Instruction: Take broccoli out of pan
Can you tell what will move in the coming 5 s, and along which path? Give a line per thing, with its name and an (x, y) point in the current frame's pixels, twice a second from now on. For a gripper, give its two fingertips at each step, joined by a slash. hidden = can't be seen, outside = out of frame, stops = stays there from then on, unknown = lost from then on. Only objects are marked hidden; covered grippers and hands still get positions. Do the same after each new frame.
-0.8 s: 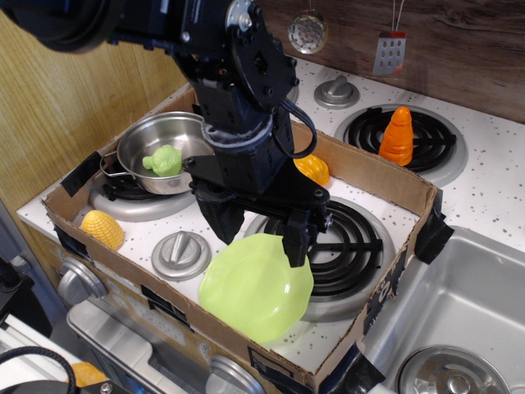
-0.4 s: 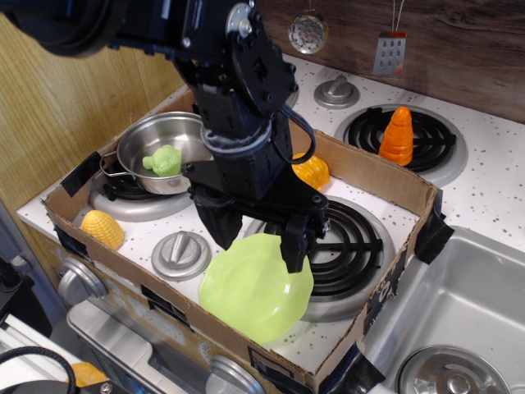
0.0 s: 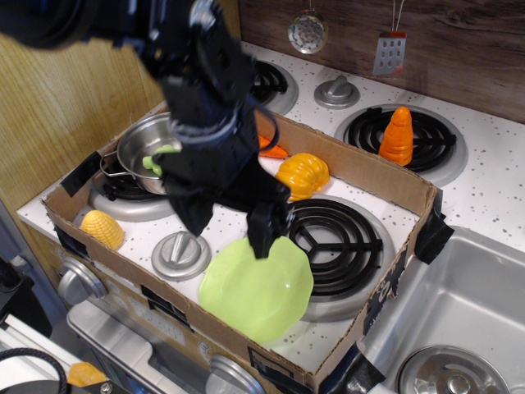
green toy broccoli: (163, 161) (163, 161) (163, 161) (163, 161) (163, 161) (162, 160) (159, 159) (156, 160) (153, 160) (118, 134) (90, 154)
black robot gripper: (196, 233)/(261, 256) (175, 162)/(236, 185) (149, 121)/(203, 142) (135, 127)/(181, 149) (134, 137)/(177, 159) (139, 143)/(179, 162) (139, 150)/(177, 166) (136, 156)/(174, 171) (134, 163)/(171, 176) (98, 140)/(141, 157) (66, 163)/(114, 177)

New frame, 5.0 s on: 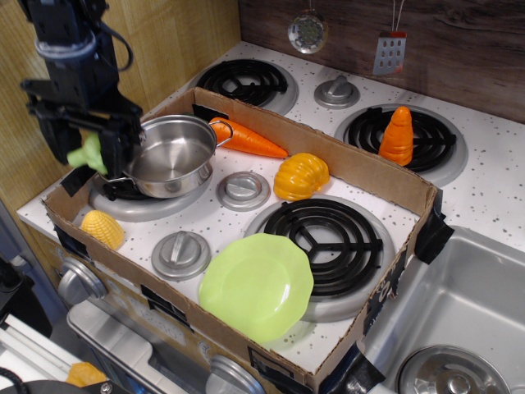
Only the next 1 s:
green toy broccoli: (90, 154) (111, 183) (131, 212)
black robot gripper: (66, 163)/(114, 177) (85, 193)/(135, 205) (105, 223)/(156, 233)

